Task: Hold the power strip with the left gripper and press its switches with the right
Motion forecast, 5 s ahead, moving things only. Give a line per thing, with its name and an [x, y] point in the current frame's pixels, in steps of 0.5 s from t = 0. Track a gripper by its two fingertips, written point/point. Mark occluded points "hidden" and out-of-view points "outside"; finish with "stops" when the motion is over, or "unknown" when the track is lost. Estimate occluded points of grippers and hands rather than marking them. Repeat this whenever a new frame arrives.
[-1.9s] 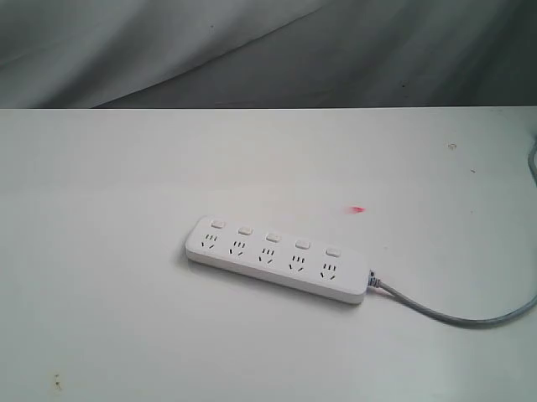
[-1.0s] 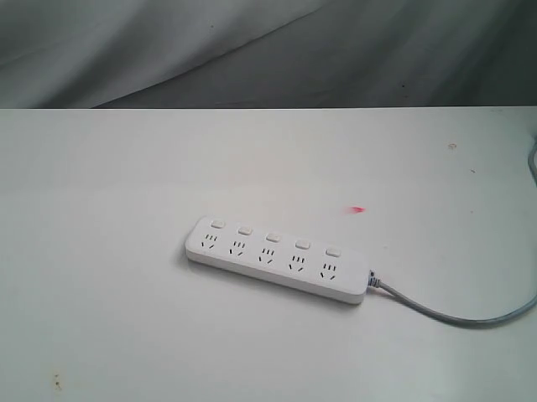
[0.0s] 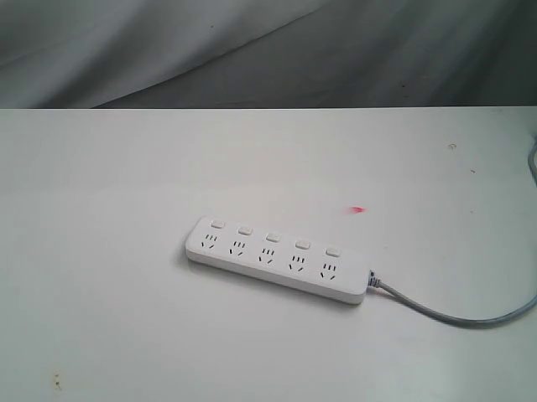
left gripper: outside outside [108, 166]/[106, 158] [134, 179]/[132, 168] [166, 230]/[167, 197] [182, 241]/[183, 177] [195, 250]/[200, 189] [197, 260]/[207, 204] [200, 262]/[211, 210] [205, 270]/[214, 219] [205, 276]/[213, 225]

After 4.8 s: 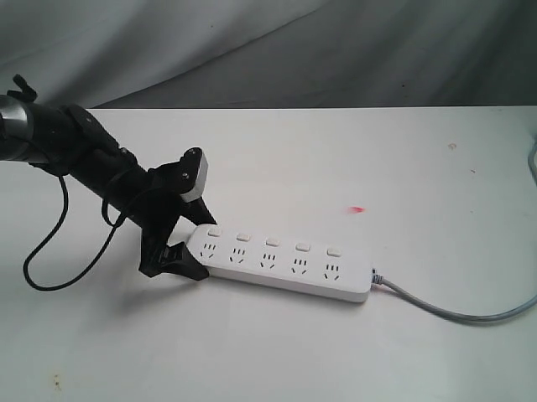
left gripper: [208, 275]/[216, 224] [200, 278]/[209, 226] [197, 279]/[206, 226] [197, 277]/[206, 226] [196, 274]/[204, 225] [198, 273]/[206, 224] stops

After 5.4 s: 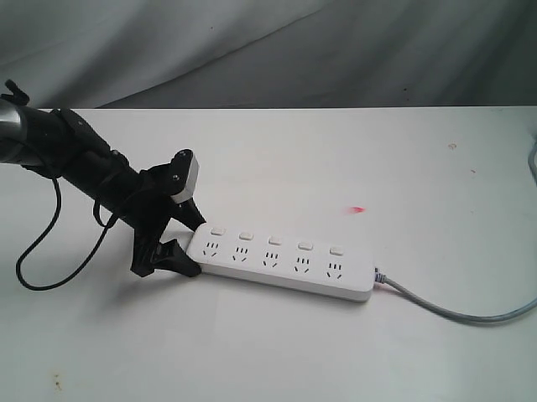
right gripper: outside outside outside [406, 205]/[404, 199] [344, 203]/[342, 197] [281, 201]/[279, 196] [219, 199]/[217, 194] [208, 215]/[206, 210] [209, 227]/[207, 222] stops

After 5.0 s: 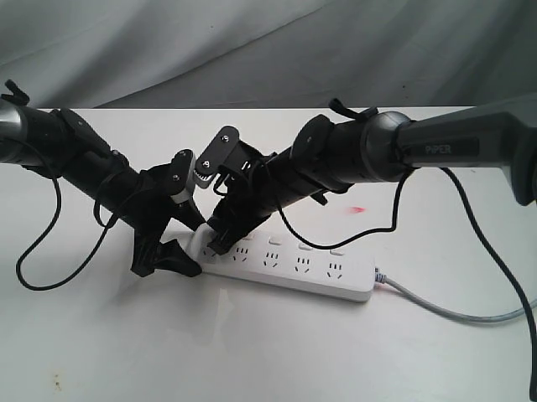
right gripper: [211, 226]/[208, 221] [213, 226]/[210, 221] [214, 226]/[211, 220] [211, 227]/[209, 222] [207, 224]/[205, 219] [205, 214]/[202, 209] [222, 208]/[220, 203] [232, 219]/[229, 214] [236, 222]/[234, 217] [239, 233]/[236, 228] [238, 227]/[236, 222]

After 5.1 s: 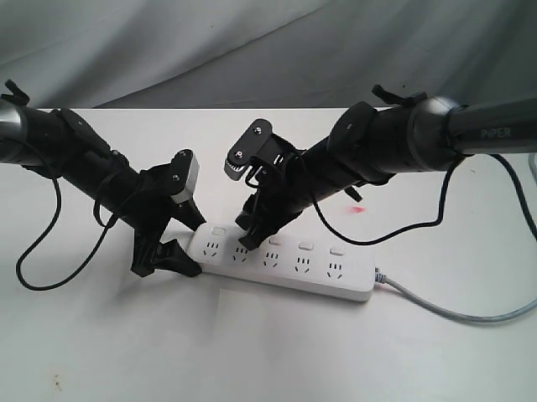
right gripper: [238, 225]/[236, 220] [240, 231]/[237, 226] [235, 233]/[232, 228] [235, 232]/[232, 227] [241, 231]/[238, 226] [243, 231]/[241, 226] [254, 232]/[252, 227] [265, 234]/[263, 229] [271, 234]/[269, 229] [269, 235]/[267, 229] [270, 239]/[268, 234]

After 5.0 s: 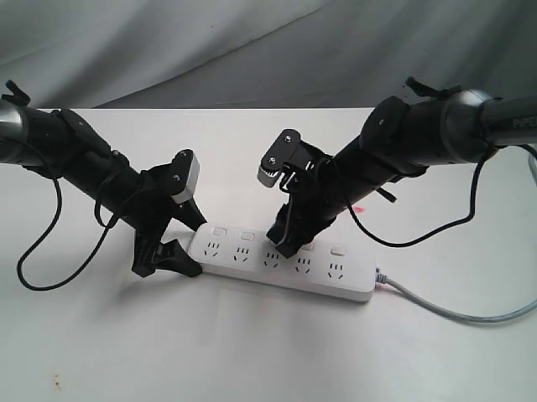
right gripper: [270, 239]/[268, 234] [274, 235]/[271, 230] [273, 236]/[271, 231] [276, 236]/[273, 231] [283, 236]/[281, 231] [291, 235]/[288, 230] [296, 241]/[293, 236] [298, 244]/[295, 239] [300, 240]/[297, 235] stops

